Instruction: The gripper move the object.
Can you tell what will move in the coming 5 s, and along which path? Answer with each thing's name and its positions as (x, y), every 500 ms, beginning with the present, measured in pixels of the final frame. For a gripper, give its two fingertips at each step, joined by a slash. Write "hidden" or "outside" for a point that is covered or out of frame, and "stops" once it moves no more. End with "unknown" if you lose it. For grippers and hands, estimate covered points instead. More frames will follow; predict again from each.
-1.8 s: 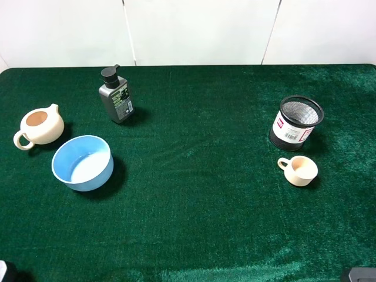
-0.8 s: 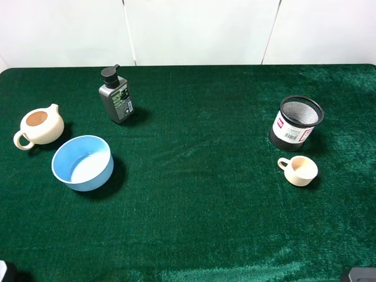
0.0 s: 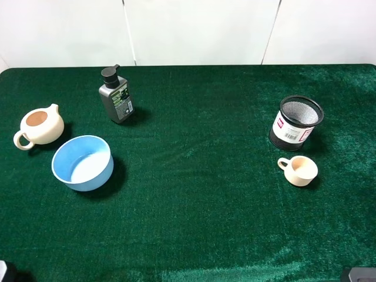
dark grey pump bottle: (116, 96) (116, 96) (116, 96) (116, 96) (116, 96) (116, 96) (116, 96) (117, 96) (117, 96) (119, 96) (125, 90)
black robot gripper: outside outside (29, 77)/(28, 72) (73, 87)/(64, 78) (101, 98)/(81, 81) (118, 105)/(93, 86) (132, 110)/(106, 91) (127, 107)/(111, 94) (126, 106)/(112, 95) (128, 105)/(114, 95) (134, 99)/(120, 88)

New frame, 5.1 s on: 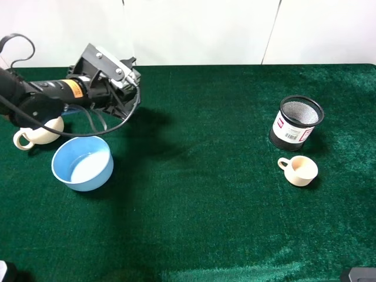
dark grey pump bottle: (127, 88) (183, 76) (236, 82) (254, 109) (241, 131) (231, 141) stops
black robot gripper: (135, 97)/(122, 86) (191, 85)/(176, 74) (243, 93)/(227, 80) (260, 120)/(244, 107) (246, 142)/(231, 129) (237, 151)/(222, 138) (237, 152)/(221, 138) (242, 155)/(217, 134) (241, 152)/(214, 129) (219, 143)/(201, 125) (170, 136)/(160, 123)

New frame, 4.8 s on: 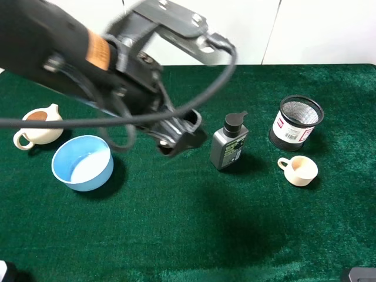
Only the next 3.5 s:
black robot gripper: (206, 137)/(194, 122) (116, 135)/(109, 124) (26, 132)/(23, 125) (8, 181)/(5, 177) outside outside outside outside

